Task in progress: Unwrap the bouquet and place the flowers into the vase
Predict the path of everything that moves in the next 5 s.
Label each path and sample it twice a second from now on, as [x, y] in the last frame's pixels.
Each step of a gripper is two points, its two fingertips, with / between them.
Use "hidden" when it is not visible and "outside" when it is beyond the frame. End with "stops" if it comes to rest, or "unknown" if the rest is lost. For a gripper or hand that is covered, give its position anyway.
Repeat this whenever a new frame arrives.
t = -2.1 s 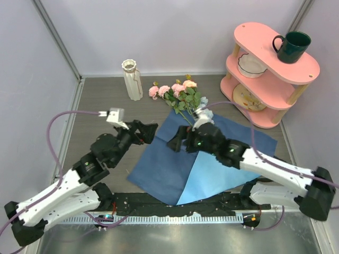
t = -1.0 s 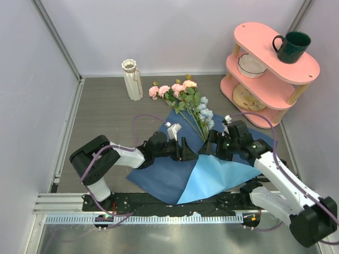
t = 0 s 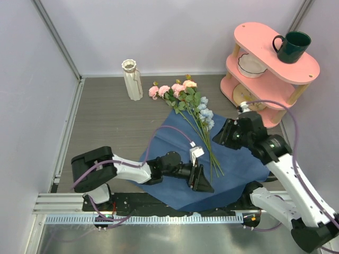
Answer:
pink rose stem: [179, 113] [179, 113] [179, 113] [179, 113] [179, 113] [179, 113] [179, 113] [179, 110] [171, 86] [162, 85] [152, 87]
robot's left gripper: [210, 183]/[214, 189] [182, 117]/[194, 121] [157, 107]/[170, 108] [156, 116]/[169, 116] [152, 115]/[166, 115] [151, 115]/[164, 115] [152, 115]/[165, 115] [152, 114]/[165, 114] [151, 111]/[163, 111] [146, 107]/[156, 106] [155, 101]/[163, 102]
robot's right gripper: [213, 140]/[219, 142] [212, 152]/[217, 153] [207, 139]/[211, 140] [191, 124]/[194, 123] [185, 118]/[189, 116] [185, 118]/[188, 116] [184, 119]/[185, 118] [185, 118]/[185, 117] [177, 96]/[178, 95] [174, 87]/[175, 87] [166, 98]/[166, 98]

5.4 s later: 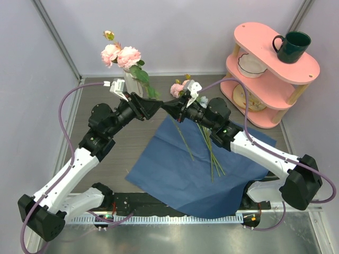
pink rose stem: [145, 88] [145, 88] [145, 89] [125, 56] [105, 21] [106, 10] [114, 6] [116, 6] [115, 16] [117, 26] [119, 30]
robot's left gripper: [156, 100]/[162, 101] [157, 100]/[161, 100] [158, 100]/[159, 100] [152, 93]/[153, 93] [116, 32]/[117, 32] outside outside [113, 12]/[114, 12] [115, 26]/[116, 26] [119, 38]/[120, 37] [121, 46]/[122, 46]
robot's right gripper: [161, 105]/[162, 104] [161, 105]/[161, 105] [160, 107]/[160, 106] [160, 109]/[168, 99] [192, 88]/[210, 82] [188, 91]/[207, 85] stops

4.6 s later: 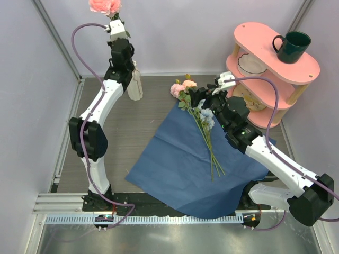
pink rose stem: [118, 29] [119, 31] [120, 33] [122, 32] [125, 31] [131, 31] stops
pink rose stem: [194, 119] [194, 119] [194, 119] [194, 119] [194, 119] [194, 119] [194, 119] [193, 119] [197, 97] [200, 67] [188, 60]
peach rose stem: [199, 119] [199, 119] [199, 119] [199, 119] [199, 119] [199, 119] [199, 119] [199, 119] [195, 116] [188, 113] [181, 115]
light blue flower stem: [207, 130] [207, 130] [207, 130] [207, 130] [207, 130] [207, 130] [207, 130] [207, 130] [203, 124] [198, 121] [198, 131]
robot's left gripper: [120, 41]/[120, 41] [122, 46]/[122, 46] [122, 47]/[123, 46] [113, 59]/[131, 54] [115, 79]/[131, 72] [124, 113]/[138, 109] [127, 121]/[140, 117] [129, 122]/[142, 117] [129, 122]/[142, 117] [133, 121]/[145, 117] [149, 121]/[159, 120]
robot's right gripper: [190, 89]/[207, 84] [189, 89]/[206, 85] [189, 89]/[206, 85] [188, 90]/[205, 85] [183, 93]/[199, 88] [188, 112]/[197, 107] [194, 118]/[199, 115] [193, 121]/[194, 120] [196, 106]/[196, 106] [199, 95]/[199, 95] [193, 89]/[193, 89]

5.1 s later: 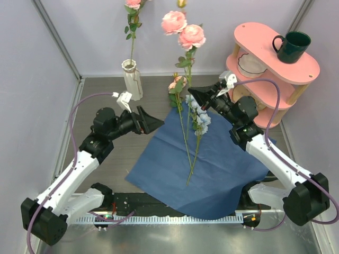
pink rose stem: [187, 59] [165, 85] [157, 91] [139, 84] [109, 53] [111, 12] [108, 5] [108, 7] [109, 15] [110, 24] [111, 30]
robot's left gripper: [154, 121]/[164, 122] [163, 107]/[172, 112] [169, 104]/[176, 108] [170, 108]/[171, 108] [113, 65]/[114, 65] [122, 15]/[123, 15] outside [112, 6]/[113, 6] [115, 23]/[116, 23] [113, 35]/[113, 35] [114, 43]/[115, 43]
robot's right gripper: [189, 88]/[189, 88] [176, 108]/[176, 108] [173, 116]/[173, 116] [170, 118]/[172, 107] [198, 87]/[214, 82] [196, 88]/[211, 84] stops

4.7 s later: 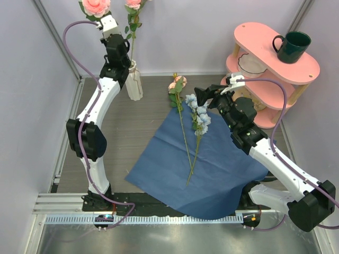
pink rose stem: [110, 28] [112, 32] [110, 36] [106, 33] [112, 31] stops
peach rose stem: [181, 115] [181, 115] [181, 115] [181, 115] [181, 115] [181, 115] [180, 115] [180, 114] [180, 113] [176, 108] [166, 99]
robot's left gripper: [113, 38]/[113, 38] [115, 47]/[116, 47] [108, 57]/[124, 50] [112, 91]/[126, 81] [115, 108]/[129, 101] [121, 114]/[134, 107] [123, 115]/[136, 108] [123, 116]/[136, 109] [123, 116]/[136, 109] [125, 116]/[137, 109] [143, 112]/[153, 109]
robot's right gripper: [196, 88]/[211, 85] [196, 88]/[211, 85] [195, 88]/[211, 85] [183, 89]/[198, 86] [176, 115]/[187, 112] [179, 118]/[182, 118] [179, 119]/[181, 119] [178, 121]/[183, 120] [181, 120]/[182, 120] [182, 103]/[183, 103] [177, 104]/[177, 104]

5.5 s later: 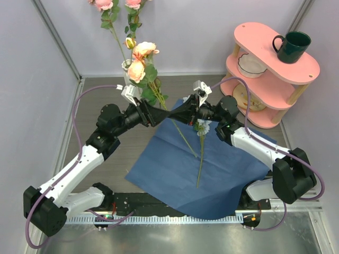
peach rose stem: [156, 91] [154, 93] [127, 82] [82, 42] [106, 26] [116, 22] [123, 26] [127, 32] [130, 39] [134, 42] [137, 43]
robot's left gripper: [162, 110]/[170, 112] [167, 108]/[168, 108] [144, 97]/[145, 97] [107, 49]/[108, 49] [112, 26]/[113, 26] [113, 27]/[114, 26] [121, 33]/[122, 33] [125, 44]/[125, 44] [119, 55]/[134, 50] [114, 78]/[133, 69] [117, 106]/[134, 99]
robot's right gripper: [168, 114]/[168, 114] [167, 118]/[167, 117] [172, 105]/[178, 97] [181, 97]/[191, 91] [182, 97]/[192, 91] [182, 96]/[192, 90] [181, 98]/[191, 92] [180, 99]/[190, 93] [180, 100]/[190, 94] [178, 96]/[188, 91] [183, 85]/[198, 88]

